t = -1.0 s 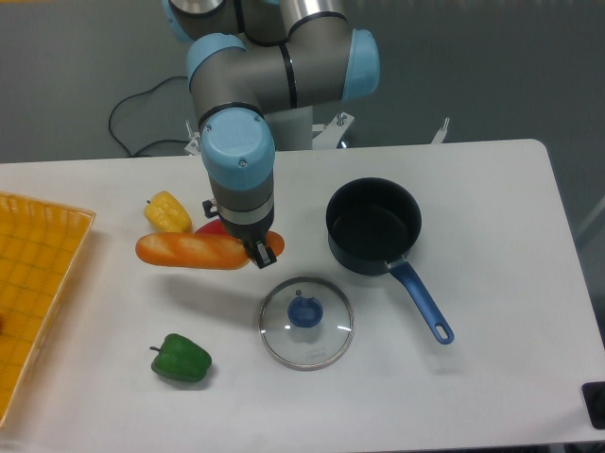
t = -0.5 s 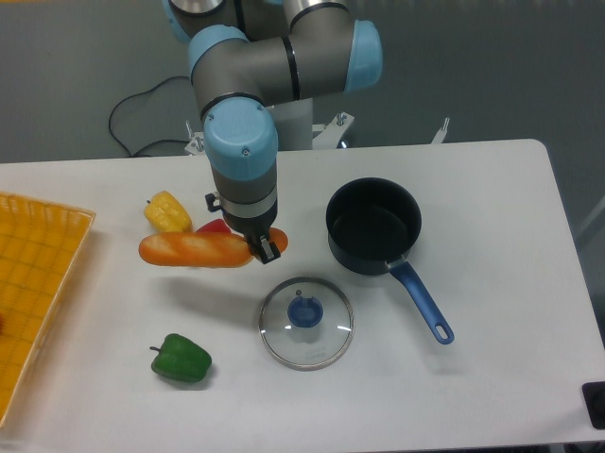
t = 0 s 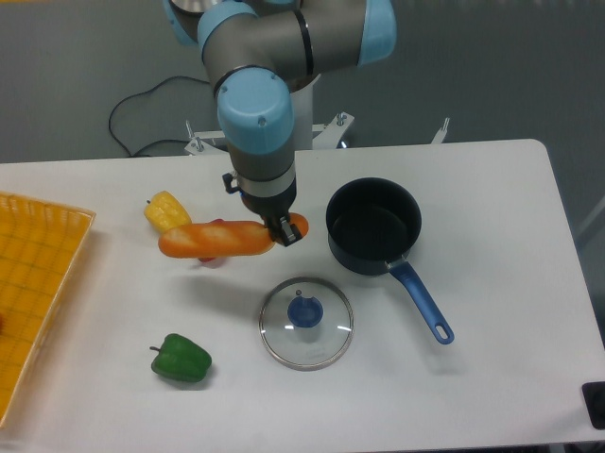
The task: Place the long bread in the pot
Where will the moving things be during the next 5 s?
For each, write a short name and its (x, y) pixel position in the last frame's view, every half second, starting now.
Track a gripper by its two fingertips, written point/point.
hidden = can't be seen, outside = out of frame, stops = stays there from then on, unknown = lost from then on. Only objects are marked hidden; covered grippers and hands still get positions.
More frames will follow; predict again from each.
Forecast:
long bread loaf: (233, 237) (265, 218) (300, 196) (356, 174) (388, 166) (419, 158) (423, 163) (424, 176) (419, 188) (410, 197) (405, 198)
gripper: (279, 237)/(273, 227) (310, 215)/(303, 205) (344, 190)/(337, 180) (396, 166)/(388, 157) (438, 148)/(430, 139) (476, 139)/(466, 131) (480, 138)/(468, 129) (479, 149)/(466, 142) (468, 161)/(455, 155) (461, 170)/(447, 164) (455, 171)/(442, 165)

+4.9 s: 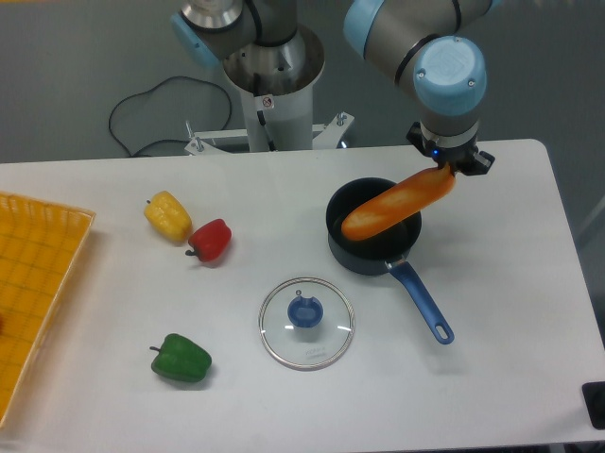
long bread loaf: (405, 198) (406, 198) (401, 203) (397, 206) (399, 205) (399, 205) (418, 209) stops
gripper: (456, 171)/(442, 165) (458, 173)/(438, 164) (451, 177)/(428, 166) (442, 184)/(420, 173) (447, 181)/(424, 170) (444, 184)/(419, 172) (451, 187)/(409, 166) (447, 188)/(405, 166) (447, 190)/(403, 166) (434, 199)/(393, 168) (412, 218)/(372, 186)

